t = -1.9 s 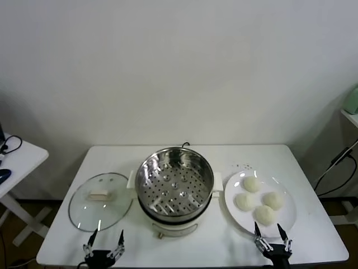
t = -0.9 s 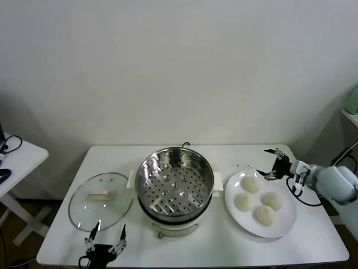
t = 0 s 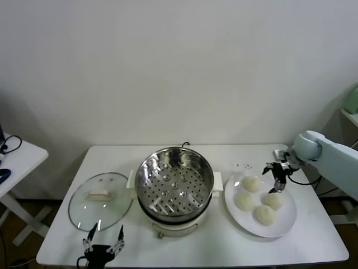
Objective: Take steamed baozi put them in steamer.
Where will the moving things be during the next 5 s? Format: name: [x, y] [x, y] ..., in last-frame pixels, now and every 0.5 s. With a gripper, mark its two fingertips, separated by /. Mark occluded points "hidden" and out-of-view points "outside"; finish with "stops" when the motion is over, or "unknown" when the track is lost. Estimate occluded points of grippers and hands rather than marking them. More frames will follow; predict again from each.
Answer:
white baozi: [251, 184] [251, 184] [249, 184] [249, 184] [249, 181] [251, 174] [241, 155] [207, 141] [179, 159] [176, 167] [176, 168]
robot's left gripper: [96, 225]/[121, 226] [93, 228]/[118, 229] [91, 228]/[116, 229] [88, 228]/[113, 228] [87, 228]/[112, 228] [84, 228]/[109, 227] [82, 225]/[108, 225] [85, 224]/[111, 224] [86, 221]/[111, 221] [83, 222]/[109, 221] [83, 221]/[108, 221]
robot's right gripper: [260, 175]/[266, 193] [250, 173]/[255, 191] [249, 174]/[253, 191] [248, 176]/[253, 191] [247, 175]/[251, 187] [249, 175]/[253, 185] [238, 145]/[245, 155] [189, 138]/[201, 146] [172, 161]/[185, 164] [171, 171]/[183, 173] [167, 164]/[187, 168]

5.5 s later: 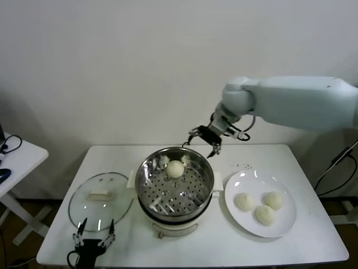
white baozi: [244, 202] [244, 202] [244, 202] [244, 201] [243, 200] [244, 173] [213, 146] [184, 158] [158, 178] [155, 182] [155, 183]
robot's left gripper: [85, 221]/[111, 221] [83, 220]/[108, 220] [79, 223]/[105, 222] [78, 225]/[104, 224] [76, 225]/[102, 224] [75, 224]/[101, 223] [79, 222]/[105, 222] [78, 221]/[104, 221] [74, 223]/[101, 222] stops
robot's right gripper: [198, 145]/[215, 162] [243, 170]/[251, 192] [248, 189]/[252, 210] [244, 191]/[248, 211] [243, 194]/[245, 207] [243, 167]/[247, 181] [210, 136]/[214, 152] [171, 157]/[175, 172] [156, 173]/[160, 187] [153, 174]/[158, 190] [165, 166]/[171, 187]

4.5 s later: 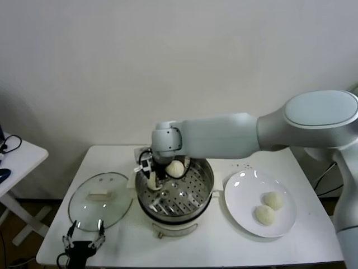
white baozi: [265, 215] [265, 215] [265, 215] [265, 215] [265, 215] [265, 214] [266, 217] [255, 182] [213, 168] [189, 177] [181, 196]
robot's right gripper: [153, 174]/[158, 190] [165, 166]/[171, 187] [236, 165]/[247, 186] [258, 193]/[268, 216] [264, 205]/[273, 228] [261, 208]/[268, 230] [263, 210]/[269, 227] [253, 177]/[259, 192] [206, 150]/[217, 164] [173, 188]/[190, 196] [172, 197]/[188, 202]

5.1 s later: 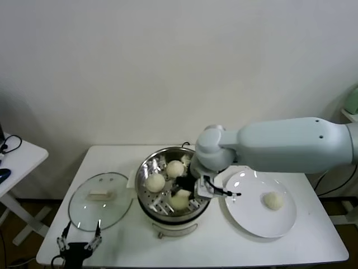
white baozi: [273, 201] [273, 201] [273, 201] [273, 201] [273, 201] [273, 200] [273, 199] [264, 187] [234, 159] [211, 160] [194, 180]
robot's right gripper: [172, 198]/[189, 203] [166, 199]/[187, 204] [184, 171]/[206, 184] [253, 165]/[266, 186] [273, 182]/[281, 203] [274, 193]/[281, 214] [271, 193]/[276, 210] [270, 188]/[273, 199] [237, 150]/[241, 161] [205, 159]/[210, 171] [194, 177]/[199, 189]

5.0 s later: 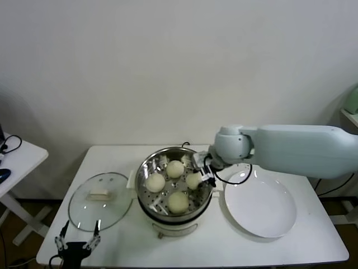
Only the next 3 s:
robot's left gripper: [67, 223]/[95, 222] [67, 223]/[95, 222] [65, 222]/[93, 221] [72, 219]/[100, 218] [80, 216]/[108, 216] [85, 215]/[112, 215] [86, 215]/[113, 216]
robot's right gripper: [194, 177]/[199, 189] [192, 172]/[199, 193] [194, 149]/[196, 171] [199, 107]/[185, 127] [246, 112]/[223, 120] [277, 193]/[254, 193] [273, 229]/[249, 228]

